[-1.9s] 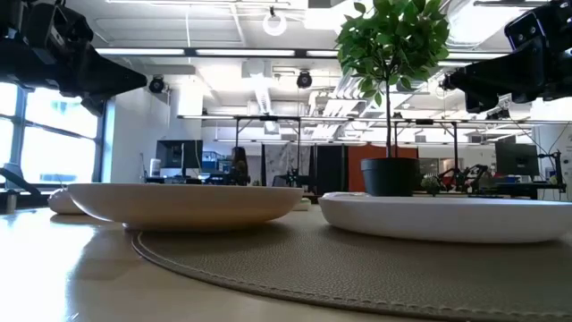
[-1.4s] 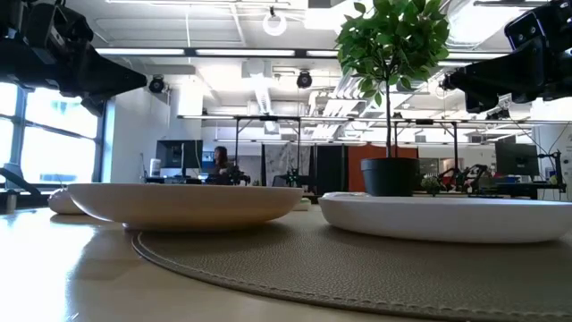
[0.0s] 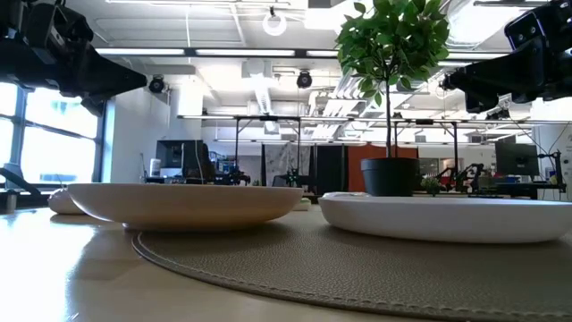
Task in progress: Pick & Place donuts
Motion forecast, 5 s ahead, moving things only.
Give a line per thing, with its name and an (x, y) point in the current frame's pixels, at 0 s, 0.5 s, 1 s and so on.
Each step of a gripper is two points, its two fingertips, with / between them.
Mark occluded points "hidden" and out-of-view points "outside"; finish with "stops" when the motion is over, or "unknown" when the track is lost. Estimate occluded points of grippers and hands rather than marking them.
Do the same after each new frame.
large chocolate-drizzled donut: (79, 200) (79, 200) (79, 200) (79, 200) (79, 200) (79, 200) (80, 199) (132, 158) (171, 141) (173, 175) (173, 182)
robot's left gripper: (147, 82)/(146, 81) (146, 82)/(146, 80) (138, 73)/(137, 72) (143, 64)/(142, 62) (147, 68)/(143, 55) (146, 109)/(147, 99) (111, 190)/(117, 190) (124, 184)/(124, 184) (193, 141)/(193, 141) (197, 165)/(196, 161) (141, 108)/(142, 97)
robot's right gripper: (465, 74)/(451, 82) (465, 74)/(451, 82) (465, 74)/(451, 82) (463, 56)/(449, 65) (437, 57)/(437, 64) (421, 25)/(418, 35) (393, 12)/(391, 20) (379, 15)/(383, 21) (375, 13)/(379, 19) stops

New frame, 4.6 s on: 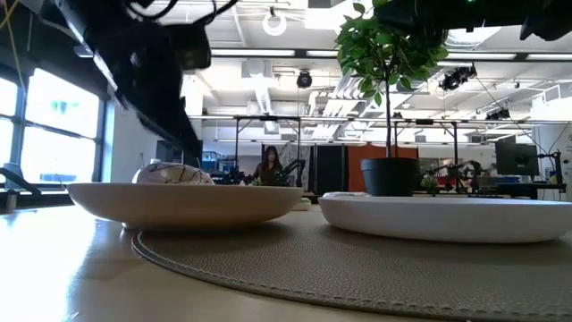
large golden donut: hidden hidden hidden hidden hidden hidden (146, 128) (173, 178) (183, 199) stops
large white-iced donut: (349, 203) (349, 203) (349, 203) (349, 203) (349, 203) (349, 203) (349, 203) (349, 203) (349, 203) (349, 203) (335, 188)
robot's left gripper: (200, 153)/(199, 148) (112, 102)/(116, 89) outside outside outside outside (163, 118)/(163, 118) (147, 158)/(150, 158) (175, 128)/(186, 128) (196, 43)/(204, 42) (194, 114)/(199, 119)
robot's right gripper: (375, 12)/(379, 18) (375, 14)/(378, 20) outside/(382, 5) outside (346, 33)/(345, 39) (320, 86)/(319, 88) (319, 89)/(318, 91) (330, 103)/(328, 104) (362, 145)/(358, 146) (357, 195)/(354, 190) (357, 202)/(356, 200)

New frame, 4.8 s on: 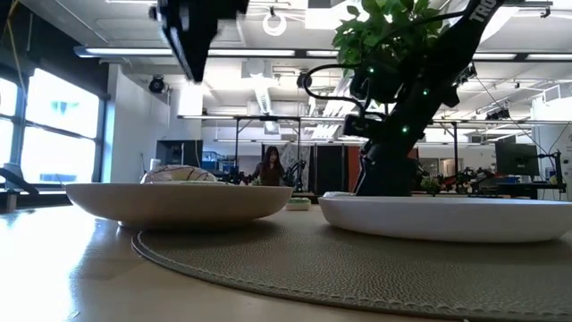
large white-iced donut: (349, 203) (314, 165) (279, 127) (244, 151) (225, 166) (228, 169) (231, 171) stops
robot's left gripper: (192, 81)/(198, 85) (216, 150)/(219, 153) (225, 134)/(227, 135) (224, 104)/(226, 102) (223, 129)/(223, 128) (245, 126)/(246, 123) (246, 125)/(248, 120) (264, 136)/(266, 132) (272, 143)/(274, 141) (284, 135)/(287, 134) (284, 135)/(287, 134)
robot's right gripper: (358, 203)/(357, 198) (322, 157)/(323, 158) (287, 116)/(287, 116) (231, 155)/(232, 155) (242, 169)/(248, 169) (278, 102)/(283, 108) outside/(338, 10) (433, 118)/(429, 123) (533, 203)/(528, 200) (570, 204)/(570, 201) outside

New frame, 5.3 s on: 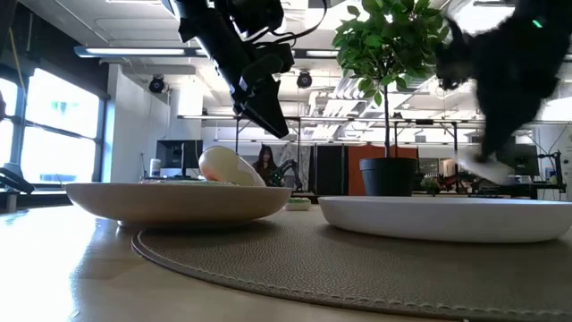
small yellow-topped donut: (484, 166) (433, 173) (422, 185) (414, 196) (408, 207) stops
small red-topped donut: hidden hidden hidden hidden hidden hidden hidden (475, 187) (480, 198) (485, 209) (486, 212)
robot's left gripper: (284, 135)/(287, 134) (284, 136)/(287, 134) (283, 140)/(287, 138) (283, 140)/(287, 138) (283, 140)/(287, 138) (283, 140)/(287, 138) (283, 140)/(287, 138) (277, 144)/(280, 142) (275, 180)/(280, 180) (264, 198)/(270, 202) (254, 201)/(255, 202)
robot's right gripper: (475, 161)/(475, 161) (428, 167)/(428, 167) (405, 161)/(405, 161) (395, 176)/(401, 176) (402, 200)/(409, 197) (404, 190)/(404, 189) (431, 150)/(431, 150) (474, 168)/(471, 171) (498, 162)/(485, 171) (486, 156)/(474, 165) (482, 156)/(471, 164)

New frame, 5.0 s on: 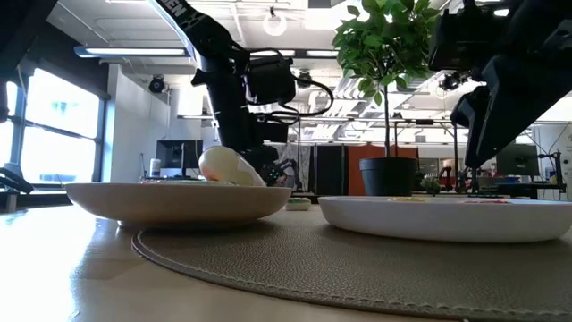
small pink-topped donut: hidden (316, 162) (364, 190) (377, 208) stops
small green-topped donut: (298, 204) (298, 204) (298, 204) (298, 204) (298, 204) (297, 202) (349, 168) (368, 160) (375, 169) (381, 181) (387, 193)
robot's left gripper: (255, 200)/(255, 201) (330, 150)/(330, 150) (356, 169)/(358, 169) (343, 135)/(350, 139) (314, 167)/(322, 169) (301, 207)/(308, 210) (353, 173)/(354, 173) (376, 158)/(377, 158) (383, 173)/(388, 175) (386, 173)/(398, 173) (323, 96)/(328, 92)
robot's right gripper: (482, 155)/(472, 164) (476, 124)/(468, 137) (466, 118)/(457, 130) (461, 118)/(452, 129) (453, 119)/(445, 128) (445, 118)/(439, 127) (442, 118)/(436, 126) (545, 126)/(525, 142) outside outside outside

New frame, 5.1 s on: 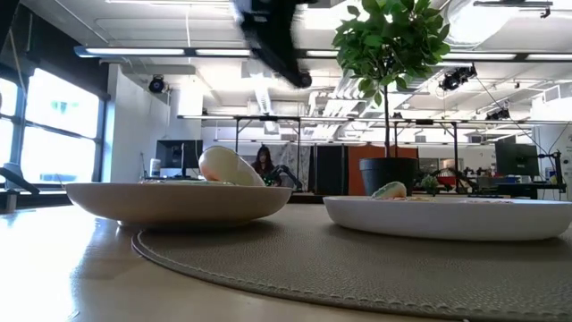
small green-topped donut: hidden hidden (442, 180) (450, 210) (454, 214) stops
robot's left gripper: (302, 85)/(305, 81) (219, 71)/(222, 73) (214, 102)/(217, 104) (209, 104)/(212, 106) (181, 63)/(183, 61) (160, 15)/(157, 5) (149, 49)/(144, 38) (137, 49)/(129, 37) (137, 80)/(129, 71) (134, 88)/(127, 80) (133, 93)/(125, 85)
robot's right gripper: outside outside (431, 171)/(431, 172) (473, 186)/(461, 193) (460, 31)/(447, 51) outside outside outside/(448, 8) (477, 16)/(466, 27) (476, 25)/(465, 36) (474, 34)/(463, 44)

